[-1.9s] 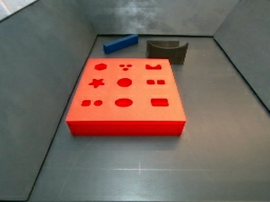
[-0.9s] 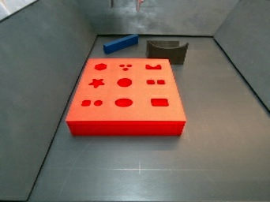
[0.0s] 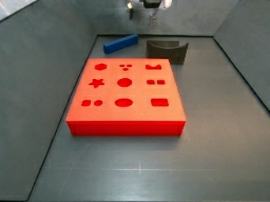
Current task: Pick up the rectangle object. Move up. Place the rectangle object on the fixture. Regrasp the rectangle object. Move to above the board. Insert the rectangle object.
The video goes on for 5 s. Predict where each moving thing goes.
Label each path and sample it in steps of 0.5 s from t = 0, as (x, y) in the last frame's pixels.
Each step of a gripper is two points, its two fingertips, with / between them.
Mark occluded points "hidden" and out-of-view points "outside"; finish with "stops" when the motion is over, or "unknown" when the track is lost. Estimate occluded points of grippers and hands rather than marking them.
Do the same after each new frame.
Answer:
blue rectangular block: (121, 44) (121, 44) (121, 44) (121, 44) (121, 45) (121, 45) (121, 45) (121, 38) (121, 26) (120, 11) (123, 1)
gripper: (151, 25)/(133, 20) (151, 33)/(134, 27) (146, 38)/(130, 31) (143, 43)/(127, 36) (137, 44)/(130, 41) (137, 44)/(130, 41) (137, 44)/(130, 41) (138, 37)/(131, 34) (139, 25)/(131, 23) (139, 11)/(131, 9) outside

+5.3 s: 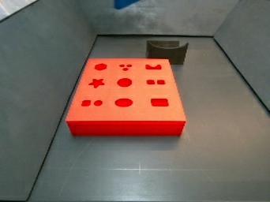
blue rectangular block: (127, 0) (149, 1) (166, 3) (172, 2) (172, 0) (172, 1) (170, 16) (170, 31) (168, 40) (167, 42) (167, 42)
gripper: outside (161, 2)/(148, 3) (172, 4)/(158, 5) (178, 5)/(165, 5) (175, 3)/(163, 3) (174, 11)/(162, 11) (171, 32)/(160, 32) (171, 49)/(160, 49) (178, 49)/(155, 48) (182, 33)/(157, 32) (186, 21)/(159, 20)

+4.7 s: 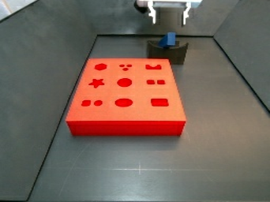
gripper: (183, 26)/(158, 25) (189, 16)/(162, 14) outside outside outside outside outside outside (189, 14)/(160, 13) (185, 35)/(158, 36) (178, 49)/(162, 49)

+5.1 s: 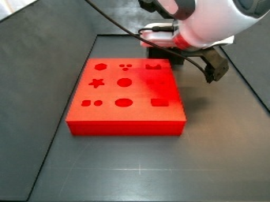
blue rectangular block: hidden hidden (178, 0) hidden hidden hidden (134, 0) (134, 0) (134, 0) (137, 6) (142, 21)
gripper: (176, 48)/(164, 48) (182, 33)/(168, 32) (187, 8)/(172, 7) outside outside outside outside outside outside outside outside

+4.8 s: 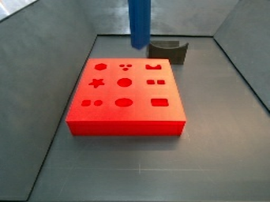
blue rectangular block: (140, 14) (145, 32) (151, 40) (156, 46) (160, 50) (166, 56) (170, 63) (169, 68) (167, 70) (167, 72) (165, 78)
gripper: outside (145, 16)/(131, 11) (158, 32)/(144, 25) (154, 35)/(143, 26) (156, 45)/(149, 35) (161, 46)/(158, 36) (168, 59)/(164, 48) (165, 64)/(161, 52) (164, 66)/(160, 55) (163, 66)/(160, 55) (162, 72)/(158, 60)

